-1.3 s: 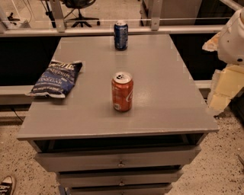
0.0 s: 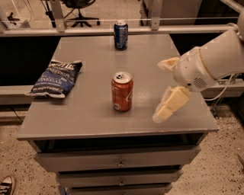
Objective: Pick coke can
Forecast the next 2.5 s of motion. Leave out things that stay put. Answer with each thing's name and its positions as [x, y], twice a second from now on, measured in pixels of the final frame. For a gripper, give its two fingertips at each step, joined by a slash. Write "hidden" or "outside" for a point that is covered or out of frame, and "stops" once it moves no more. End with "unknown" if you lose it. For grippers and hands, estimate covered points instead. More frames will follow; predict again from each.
red coke can: [122, 92] [122, 92] [122, 92] [123, 91] [126, 87] [129, 83]
robot gripper: [156, 119]/[159, 65] [139, 118]/[144, 68] [122, 116]/[129, 72] [111, 112]/[119, 74] [115, 101]/[121, 73] [118, 89]/[123, 72]

